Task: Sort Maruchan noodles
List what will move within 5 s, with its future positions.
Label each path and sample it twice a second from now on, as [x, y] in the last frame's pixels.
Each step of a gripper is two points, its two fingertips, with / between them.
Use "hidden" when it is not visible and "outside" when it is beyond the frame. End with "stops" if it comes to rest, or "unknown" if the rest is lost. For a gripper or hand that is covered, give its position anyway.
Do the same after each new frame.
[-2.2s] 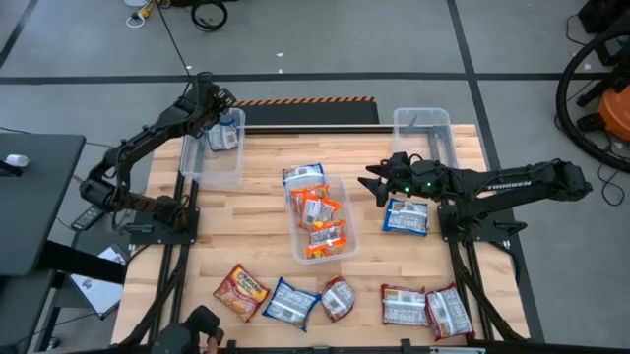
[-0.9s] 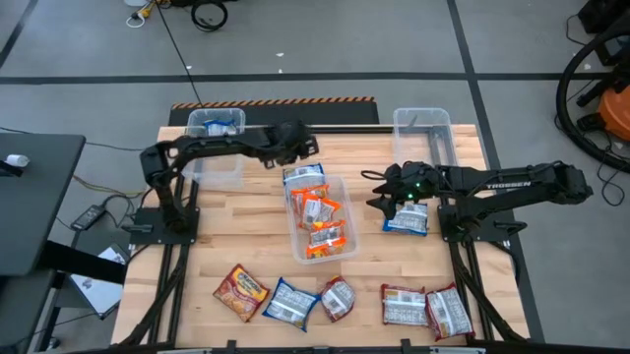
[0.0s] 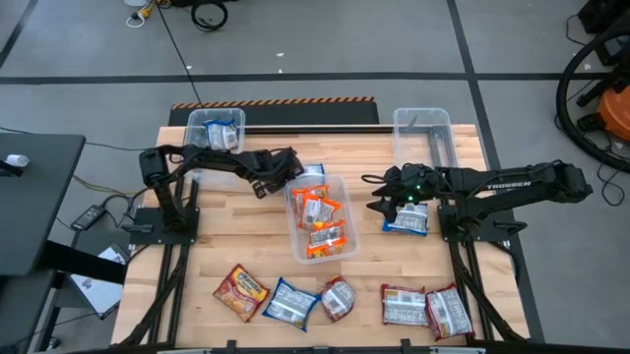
blue noodle packet: [306, 180] [308, 180] [311, 180] [311, 180] [311, 179] [312, 178] [292, 158] [264, 144] [231, 143] [215, 147] [219, 150]
robot's left gripper: [285, 185]/[292, 180] [290, 180]/[291, 180] [294, 146]/[294, 146] [293, 163]/[302, 161] [291, 178]/[302, 176] [297, 178]/[301, 178] [298, 152]/[298, 152] [248, 132]/[248, 132] [215, 130]/[215, 130] [210, 139]/[210, 139] [222, 139]/[222, 140]

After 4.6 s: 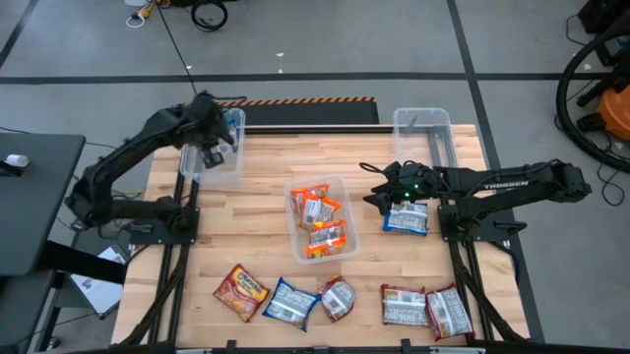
blue noodle packet: [215, 147] [220, 151] [220, 145] [222, 150] [222, 154] [222, 154] [222, 154] [227, 153] [229, 153] stops
robot's left gripper: [215, 139]/[215, 139] [220, 135]/[220, 136] [217, 124]/[217, 125] [223, 130]/[224, 134] [214, 140]/[219, 146] [215, 159]/[222, 165] [224, 169]/[226, 171] [228, 162]/[228, 163] [230, 153]/[230, 154] [227, 146]/[231, 151] [235, 143]/[240, 148]
robot's right gripper: [363, 198]/[371, 191] [362, 198]/[369, 190] [362, 199]/[369, 192] [362, 204]/[368, 196] [362, 207]/[368, 199] [362, 206]/[368, 198] [362, 206]/[368, 198] [362, 206]/[368, 198] [362, 206]/[368, 199] [367, 199]/[372, 184] [380, 204]/[384, 188]

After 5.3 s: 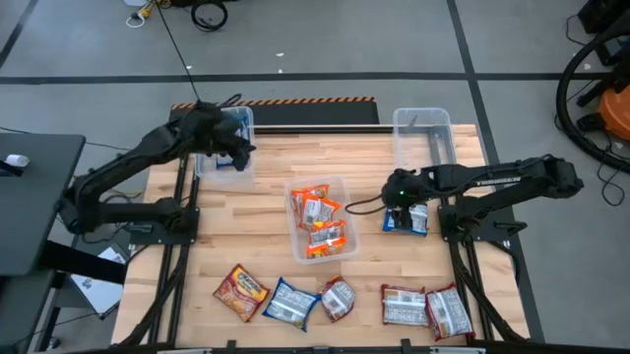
clear plastic bin: [425, 146] [441, 141] [436, 143] [440, 138] [440, 138] [429, 138] [422, 140] [419, 144] stops
robot's right gripper: [386, 215]/[387, 199] [386, 217]/[386, 202] [381, 190]/[388, 177] [399, 170]/[411, 160] [407, 169]/[415, 161] [409, 170]/[413, 166] [415, 189]/[415, 185] [421, 185]/[421, 180] [419, 189]/[418, 176] [393, 229]/[389, 216] [398, 225]/[393, 213]

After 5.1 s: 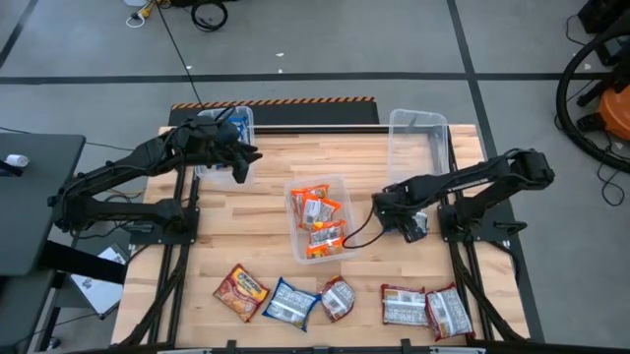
blue noodle packet: [406, 217] [415, 228] [414, 229] [407, 224] [365, 175] [330, 149] [324, 144] [321, 144] [301, 144] [239, 148] [229, 153]
robot's left gripper: [258, 149]/[262, 155] [257, 149]/[262, 154] [259, 149]/[263, 155] [265, 144]/[269, 150] [270, 131]/[274, 138] [298, 135]/[305, 144] [308, 145]/[318, 156] [310, 146]/[317, 154] [306, 146]/[308, 149] [219, 149]/[220, 152] [231, 156]/[231, 158]
robot's right gripper: [400, 227]/[394, 216] [409, 239]/[402, 229] [404, 237]/[399, 228] [400, 230]/[399, 229] [369, 180]/[369, 180] [322, 145]/[322, 145] [315, 147]/[315, 147] [312, 148]/[312, 148] [315, 150]/[319, 136] [342, 129]/[352, 109] [338, 143]/[347, 124]

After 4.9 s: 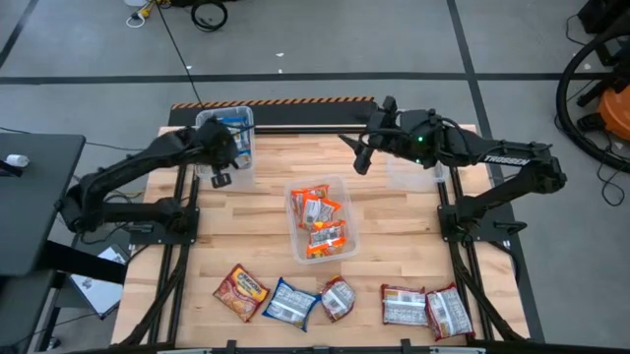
red and yellow noodle packet: [241, 293] [241, 293] [241, 293] [241, 293] [241, 293] [241, 293] [241, 293] [241, 293] [241, 293] [248, 291] [216, 296]
robot's left gripper: [229, 156]/[229, 159] [227, 157]/[228, 160] [217, 145]/[221, 151] [219, 138]/[224, 144] [238, 171]/[243, 175] [253, 239]/[262, 246] [266, 284]/[275, 291] [268, 283]/[276, 291] [271, 285]/[273, 287] [273, 287]/[273, 288] [262, 287]/[268, 293]
robot's right gripper: [338, 135]/[348, 116] [341, 159]/[349, 141] [341, 155]/[350, 137] [341, 155]/[349, 138] [346, 166]/[352, 148] [362, 189]/[362, 169] [396, 186]/[397, 166] [401, 175]/[404, 156] stops

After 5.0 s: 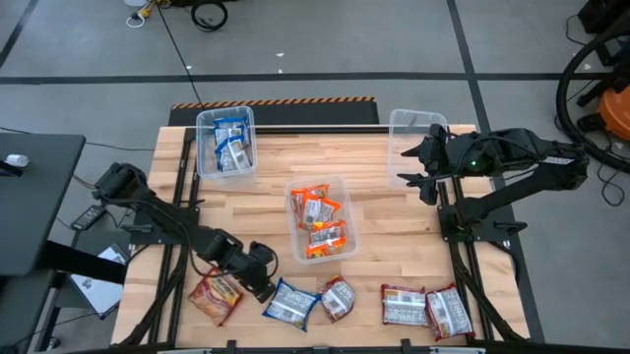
blue noodle packet: [291, 304] [291, 304] [297, 301] [273, 246] [248, 191] [231, 157] [228, 154] [230, 153] [232, 153] [232, 159] [232, 160]
robot's left gripper: [262, 287]/[268, 293] [271, 298]/[277, 305] [280, 294]/[283, 298] [275, 282]/[275, 282] [232, 197]/[232, 197] [213, 149]/[213, 149] [215, 137]/[215, 138] [229, 148]/[229, 149] [232, 162]/[232, 166] [229, 164]/[233, 172] [258, 174]/[262, 182]
robot's right gripper: [398, 176]/[401, 156] [401, 178]/[404, 159] [401, 178]/[404, 159] [401, 177]/[404, 157] [401, 175]/[405, 155] [400, 172]/[406, 155] [399, 169]/[407, 153] [396, 171]/[404, 155] [393, 182]/[400, 166] [392, 212]/[394, 195] [392, 249]/[384, 232]

